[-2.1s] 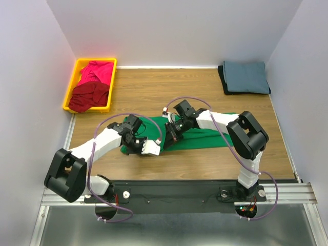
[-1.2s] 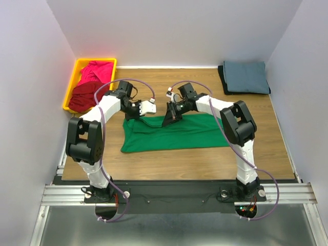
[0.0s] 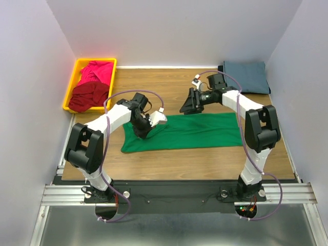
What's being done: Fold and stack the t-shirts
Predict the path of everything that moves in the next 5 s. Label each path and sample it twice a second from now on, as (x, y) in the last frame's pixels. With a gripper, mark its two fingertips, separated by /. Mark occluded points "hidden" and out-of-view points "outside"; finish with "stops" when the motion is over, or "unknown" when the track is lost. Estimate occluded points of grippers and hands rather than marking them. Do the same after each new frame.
green t-shirt: (182, 133) (182, 133) (182, 132) (184, 130) (187, 130) (185, 129) (182, 126) (178, 124) (176, 120) (174, 114) (175, 113)
left gripper: (142, 138)/(146, 136) (142, 139)/(153, 131) (151, 127)/(157, 126) (154, 121)/(158, 120) (150, 113)/(155, 111) (148, 116)/(151, 116) (151, 109)/(154, 109) (156, 105)/(159, 104) (159, 99)/(163, 99) (162, 93)/(167, 92) (152, 102)/(161, 95)
right gripper: (180, 111)/(184, 114) (209, 118)/(214, 118) (221, 129)/(224, 129) (220, 133)/(224, 132) (221, 124)/(225, 123) (217, 139)/(220, 138) (204, 143)/(207, 142) (191, 146)/(193, 145) (182, 144)/(185, 143) (177, 138)/(180, 138) (185, 133)/(190, 133)

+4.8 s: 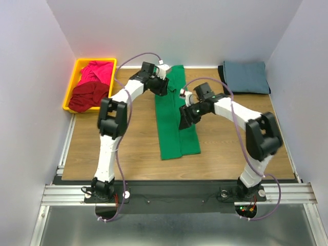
green t-shirt: (175, 113) (175, 113) (173, 113) (172, 112) (172, 112) (172, 112) (173, 113) (175, 116) (176, 112) (175, 107) (175, 105)
left gripper: (161, 96)/(167, 94) (138, 111)/(151, 97) (133, 139)/(147, 130) (153, 169)/(156, 159) (159, 168)/(162, 156) (158, 169)/(161, 157) (157, 164)/(159, 158) (157, 161)/(158, 158) (157, 139)/(158, 136) (157, 115)/(158, 113) (156, 109)/(158, 106)
right gripper: (179, 130)/(183, 129) (193, 139)/(200, 139) (189, 152)/(195, 152) (192, 156)/(206, 161) (191, 158)/(193, 163) (192, 158)/(194, 164) (192, 156)/(194, 160) (192, 156)/(194, 159) (191, 136)/(193, 139) (190, 113)/(192, 116) (187, 108)/(190, 111)

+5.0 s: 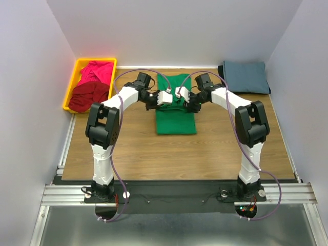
green t-shirt: (175, 105) (175, 105) (175, 105) (175, 105) (175, 109) (176, 127) (177, 135) (175, 134) (174, 146) (174, 152) (174, 152)
left gripper: (156, 109)/(158, 106) (150, 123)/(159, 119) (149, 139)/(162, 134) (156, 139)/(160, 134) (157, 139)/(159, 136) (154, 149)/(156, 146) (155, 137)/(158, 135) (155, 129)/(158, 127) (153, 139)/(157, 136) (161, 146)/(166, 142) (169, 148)/(173, 145)
right gripper: (187, 108)/(190, 111) (187, 119)/(193, 124) (187, 131)/(192, 138) (187, 132)/(191, 137) (190, 132)/(193, 136) (194, 141)/(196, 144) (194, 133)/(196, 136) (191, 129)/(193, 131) (187, 133)/(191, 133) (182, 128)/(186, 128) (177, 126)/(181, 127)

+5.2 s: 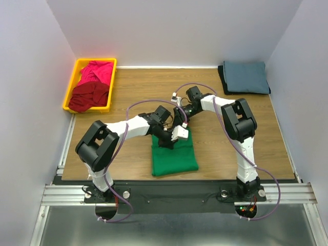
green t-shirt: (174, 152) (173, 150) (172, 147) (169, 146) (169, 144) (170, 141) (170, 139) (170, 136) (170, 133) (171, 127) (170, 126)
left gripper: (170, 149)/(173, 146) (169, 139)/(172, 137) (168, 132)/(171, 130) (167, 131)/(170, 130) (167, 129)/(170, 127) (167, 127)/(170, 125) (164, 120)/(169, 118) (156, 111)/(166, 107) (159, 120)/(164, 118) (159, 122)/(164, 121) (157, 131)/(162, 130)
right gripper: (175, 127)/(179, 128) (178, 125)/(182, 126) (180, 123)/(183, 124) (175, 115)/(180, 117) (179, 118)/(183, 120) (179, 118)/(183, 120) (185, 109)/(189, 111) (195, 99)/(199, 100) (185, 118)/(188, 118) (180, 117)/(184, 118) (179, 128)/(183, 128)

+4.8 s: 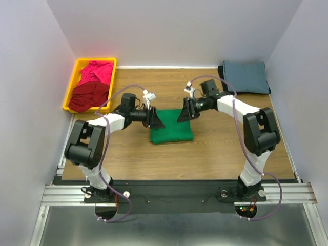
green t-shirt: (171, 127) (170, 126) (169, 126) (169, 124) (168, 122) (168, 120) (168, 120) (168, 120) (167, 119) (169, 118) (170, 118)
left gripper: (159, 128)/(165, 127) (154, 134)/(159, 134) (157, 144)/(161, 143) (161, 135)/(165, 134) (166, 123)/(170, 121) (168, 121)/(178, 117) (183, 137)/(187, 130) (189, 143)/(189, 136) (187, 135)/(188, 131) (189, 130)/(190, 127) (190, 129)/(191, 126)
right gripper: (177, 121)/(181, 121) (181, 135)/(184, 135) (178, 145)/(181, 146) (183, 141)/(187, 142) (190, 132)/(195, 134) (195, 126)/(200, 128) (194, 125)/(203, 129) (192, 124)/(205, 132) (190, 119)/(205, 132) (190, 110)/(199, 123) (191, 109)/(196, 117)

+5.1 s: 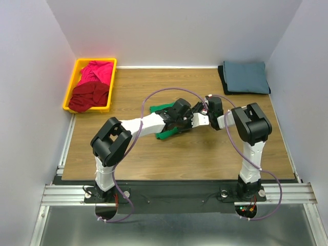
green t-shirt: (171, 118) (182, 106) (203, 88) (218, 76) (227, 67) (232, 63) (234, 63) (243, 73) (245, 75) stops
left gripper: (190, 129)/(191, 126) (153, 109)/(164, 91) (147, 119)/(156, 99) (147, 121)/(156, 101) stops
right gripper: (191, 109)/(196, 116) (189, 100)/(193, 103) (210, 80)/(212, 84) (221, 65)/(223, 70) (229, 57)/(231, 61) (236, 55)/(238, 59) (239, 55)/(241, 59) (253, 67)/(255, 71) (253, 70)/(256, 75) (259, 66)/(261, 75) (270, 57)/(272, 64)

